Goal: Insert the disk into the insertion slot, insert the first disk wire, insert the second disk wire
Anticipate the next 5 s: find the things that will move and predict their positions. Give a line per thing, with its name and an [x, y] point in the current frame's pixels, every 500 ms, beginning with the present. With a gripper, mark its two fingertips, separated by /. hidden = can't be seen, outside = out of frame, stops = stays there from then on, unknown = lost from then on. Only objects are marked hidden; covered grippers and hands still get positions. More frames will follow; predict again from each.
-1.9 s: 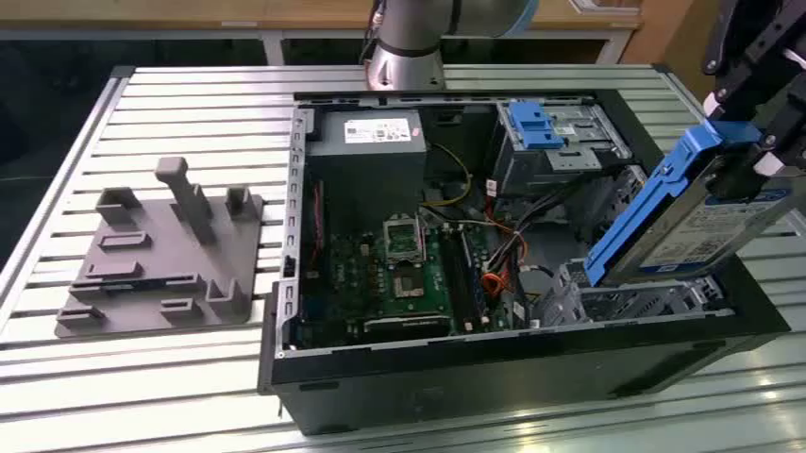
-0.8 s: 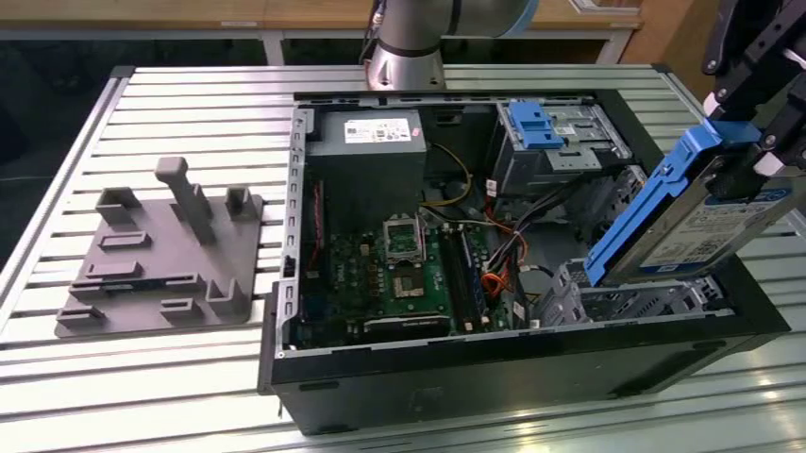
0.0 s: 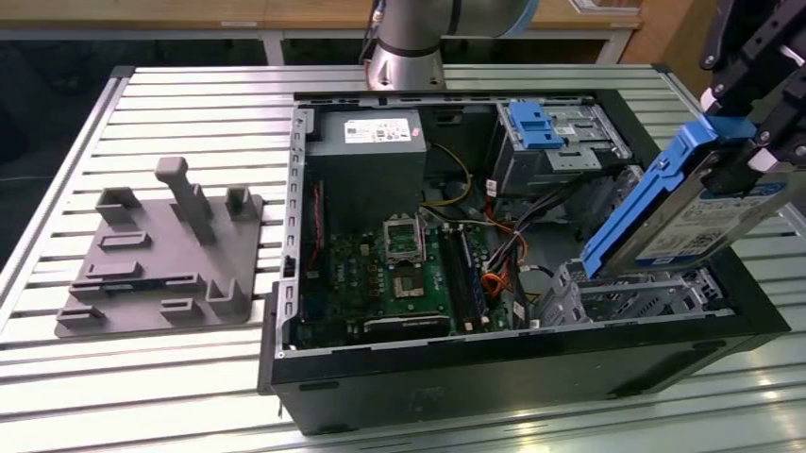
hard disk in blue caddy: [698, 200] [694, 194] [693, 193] [695, 193] [700, 193] [699, 191] [697, 189] [694, 186] [692, 184] stops
gripper: [692, 152]/[716, 182] [688, 145]/[710, 176] [687, 144]/[709, 175] [687, 143]/[709, 174] [694, 143]/[716, 174] [699, 143]/[721, 174] [697, 142]/[720, 173] [692, 139]/[714, 169] [687, 136]/[708, 166] [684, 136]/[704, 165] [681, 138]/[702, 167]

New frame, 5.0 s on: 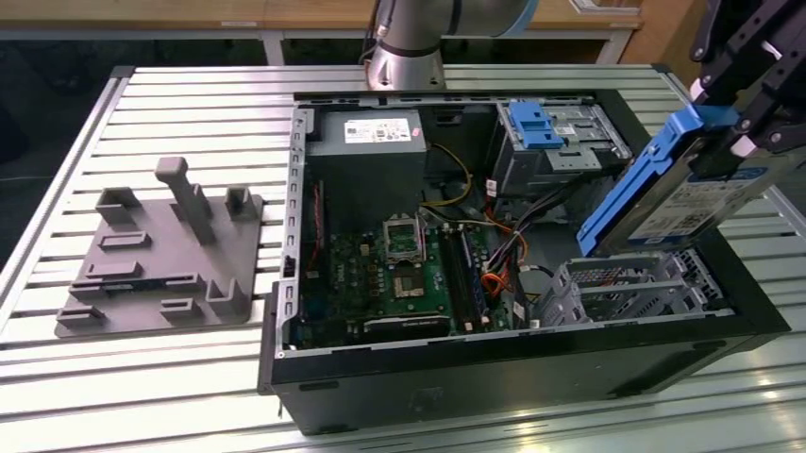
hard disk in blue caddy: [688, 184] [687, 186] [686, 188] [686, 190] [686, 192] [683, 195] [680, 198] [678, 200] stops
gripper: [681, 138]/[702, 167] [680, 140]/[700, 169] [680, 142]/[700, 171] [681, 145]/[701, 173] [680, 148]/[699, 176] [677, 152]/[696, 180] [675, 155]/[694, 184] [673, 158]/[692, 186] [672, 160]/[690, 188] stops

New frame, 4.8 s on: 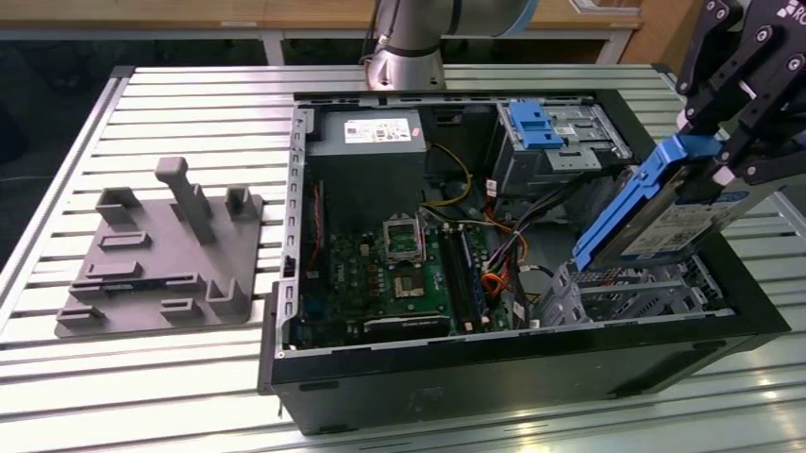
hard disk in blue caddy: [675, 204] [674, 206] [673, 208] [671, 210] [670, 212] [669, 215] [668, 216] [667, 218] [665, 220] [663, 224] [659, 227]
gripper: [669, 164]/[687, 192] [668, 166]/[686, 194] [667, 168]/[685, 196] [665, 171]/[683, 199] [664, 173]/[682, 201] [664, 175]/[682, 203] [663, 177]/[681, 205] [662, 179]/[680, 207] [661, 182]/[678, 210] [659, 185]/[677, 213] [656, 189]/[673, 217]

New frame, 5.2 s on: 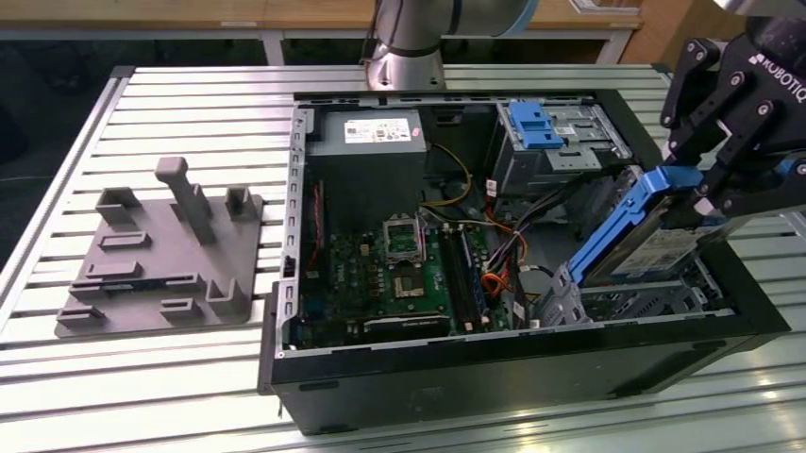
hard disk in blue caddy: [657, 229] [642, 246] [627, 263] [616, 276] [608, 287] [600, 298] stops
gripper: [655, 191]/[672, 219] [650, 198]/[667, 226] [645, 205]/[660, 233] [641, 199]/[665, 242] [640, 197]/[668, 245] stops

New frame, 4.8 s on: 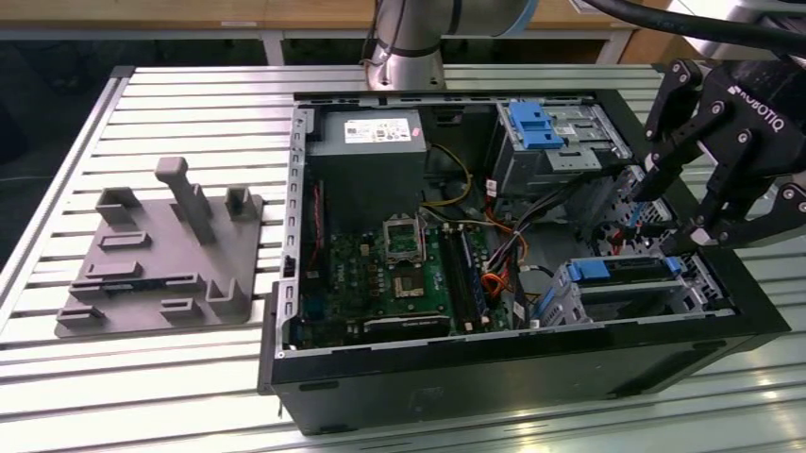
gripper: [641, 201]/[671, 248] [643, 201]/[673, 248] [655, 201]/[685, 247] [672, 201]/[704, 247] [675, 195]/[706, 239] [664, 182]/[692, 222] [663, 180]/[691, 219] [666, 184]/[695, 221] [667, 191]/[696, 228] [664, 195]/[691, 231] [656, 195]/[682, 229]

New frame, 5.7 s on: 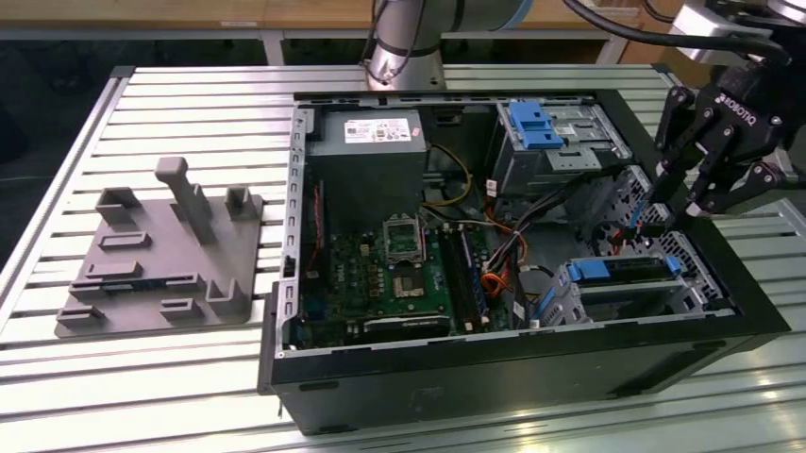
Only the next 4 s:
gripper: [653, 202]/[674, 230] [653, 210]/[666, 228] [650, 213]/[663, 231] [648, 216]/[662, 234] [648, 218]/[662, 236] [647, 220]/[661, 238] [647, 221]/[660, 239] [646, 221]/[657, 236] [649, 227]/[652, 232]

